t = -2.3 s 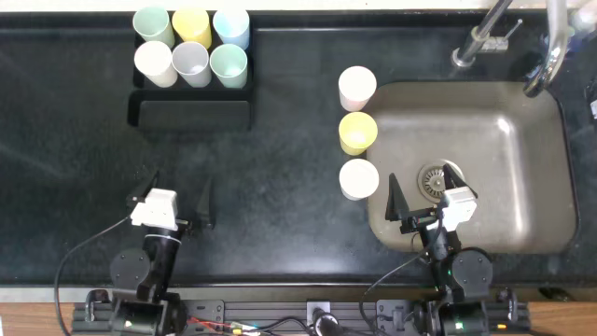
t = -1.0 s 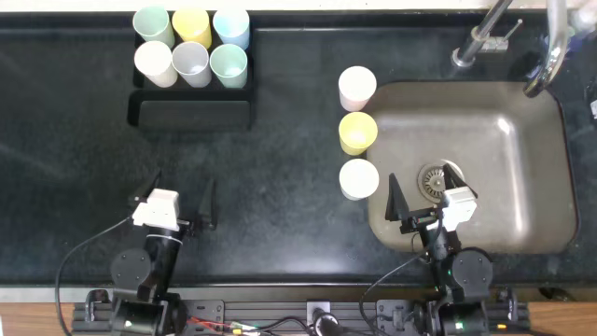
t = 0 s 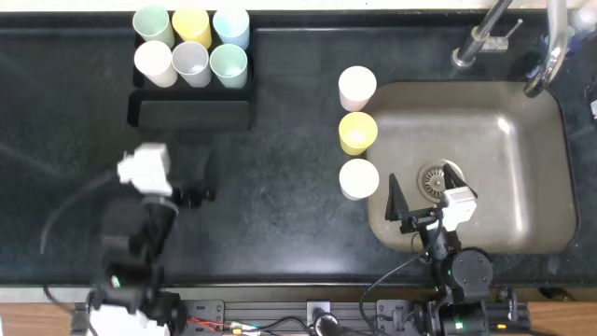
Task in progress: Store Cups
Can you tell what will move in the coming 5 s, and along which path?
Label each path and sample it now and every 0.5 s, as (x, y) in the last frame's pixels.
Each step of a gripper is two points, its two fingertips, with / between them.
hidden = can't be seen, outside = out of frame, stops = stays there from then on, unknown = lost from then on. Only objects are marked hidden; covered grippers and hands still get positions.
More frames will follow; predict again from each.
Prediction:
pink cup: (357, 89) (357, 89) (357, 89) (356, 87) (351, 84) (255, 62) (180, 62) (160, 84) (149, 99) stops
robot's left gripper: (160, 143)/(207, 146) (254, 41)/(304, 49) (323, 68)/(369, 64) (325, 78)/(349, 73) (337, 72)/(338, 72) (260, 31)/(260, 31) (112, 108)/(112, 108) (122, 96)/(122, 96) (122, 104)/(133, 98) (143, 45)/(192, 33) (315, 102)/(361, 103)

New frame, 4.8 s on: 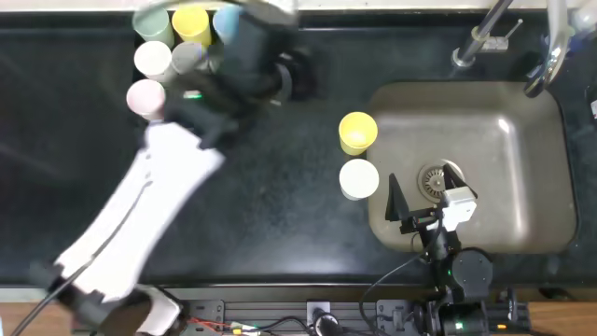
yellow cup: (358, 133) (358, 133) (354, 125) (313, 115) (250, 109) (188, 104) stops
robot's left gripper: (273, 53)/(324, 53) (326, 124)/(365, 125) (331, 121)/(348, 120) (330, 103)/(331, 103) (156, 91)/(157, 90) (186, 120)/(186, 119) (191, 121)/(191, 120) (194, 121)/(194, 121) (191, 118)/(191, 117) (191, 119)/(191, 115) (189, 121)/(188, 111)

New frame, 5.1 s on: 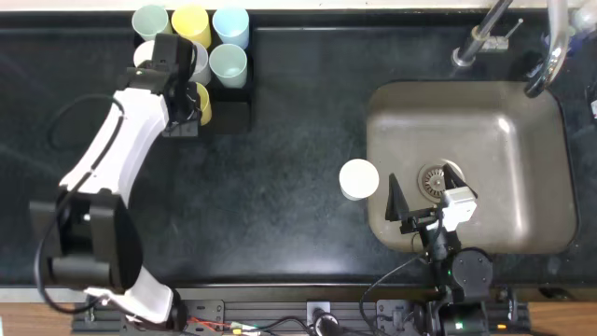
robot's left gripper: (187, 119)/(186, 108) (155, 51)/(155, 32) (71, 13)/(142, 14) (116, 129)/(181, 139) (140, 160)/(195, 168) (148, 167)/(200, 175) stops
robot's right gripper: (395, 175)/(446, 166) (395, 175)/(446, 166) (395, 175)/(446, 166) (395, 175)/(446, 166) (395, 175)/(446, 166) (395, 175)/(446, 166) (395, 175)/(446, 166) (395, 175)/(446, 166) (395, 175)/(446, 167) (402, 171)/(454, 171) (389, 164)/(442, 161)

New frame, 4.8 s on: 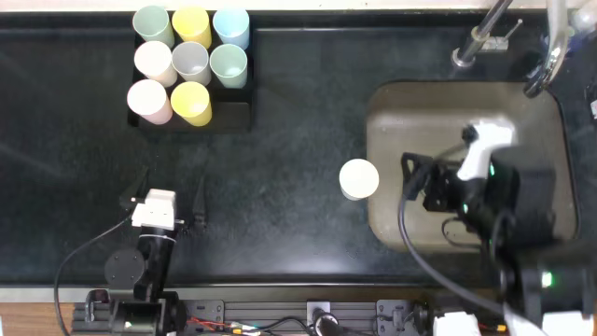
white cup: (359, 179) (359, 179) (359, 179) (359, 176) (359, 174) (305, 129) (251, 85) (230, 75) (231, 89) (232, 98) (232, 102)
robot's right gripper: (406, 163)/(462, 164) (378, 177)/(424, 174) (366, 184)/(407, 176) (370, 177)/(395, 170) (376, 172)/(377, 171) (366, 138)/(366, 138) (291, 51)/(292, 51) (258, 73)/(258, 73) (254, 82)/(254, 82) (254, 94)/(254, 94) (253, 98)/(254, 97)

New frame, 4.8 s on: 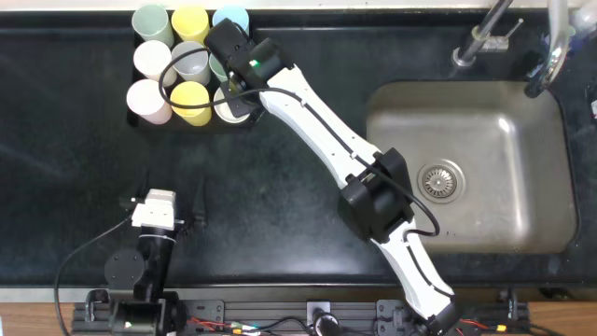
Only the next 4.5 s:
robot's right gripper: (254, 98)/(254, 98) (249, 99)/(255, 96) (243, 88)/(263, 77) (389, 38)/(445, 26) (401, 146)/(462, 129) (405, 161)/(463, 152) (406, 167)/(462, 161) (401, 173)/(454, 167) stops

